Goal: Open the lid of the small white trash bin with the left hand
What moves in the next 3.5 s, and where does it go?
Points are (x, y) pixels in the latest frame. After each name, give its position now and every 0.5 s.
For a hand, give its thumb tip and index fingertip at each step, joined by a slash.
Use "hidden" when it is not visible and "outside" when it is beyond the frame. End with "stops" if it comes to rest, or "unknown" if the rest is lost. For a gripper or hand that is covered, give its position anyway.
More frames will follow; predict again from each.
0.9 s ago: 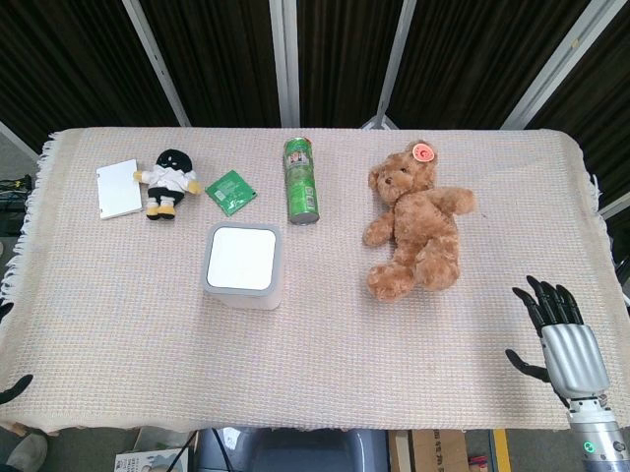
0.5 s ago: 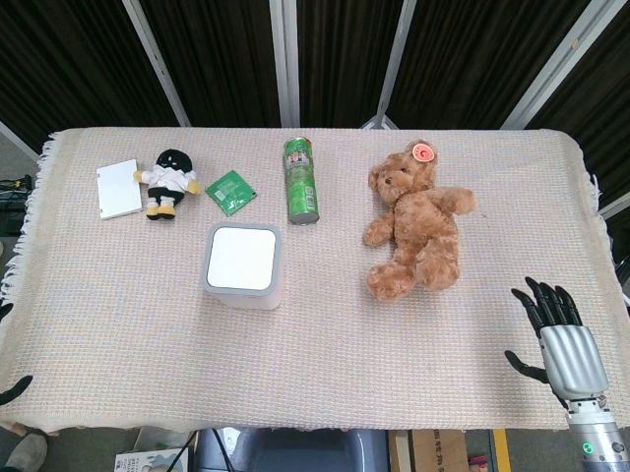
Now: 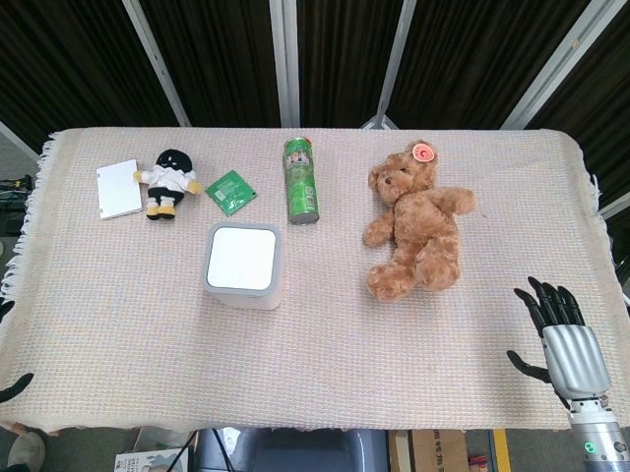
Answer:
white trash bin lid: (241, 259) (241, 259) (241, 259) (241, 259) (242, 259) (240, 259) (240, 225) (241, 223)
left robot hand: (33, 375)/(14, 302) (72, 318)/(73, 253) (148, 304)/(166, 261) (202, 301)/(230, 272) (215, 308)/(242, 279) (212, 312)/(239, 281) (146, 323)/(159, 262) (54, 357)/(40, 289)
right robot hand: (508, 352)/(515, 289) (510, 350)/(517, 287) (511, 351)/(516, 289) (514, 353)/(521, 291) (520, 353)/(528, 291) (524, 355)/(532, 292) (525, 356)/(533, 292) (522, 356)/(528, 293)

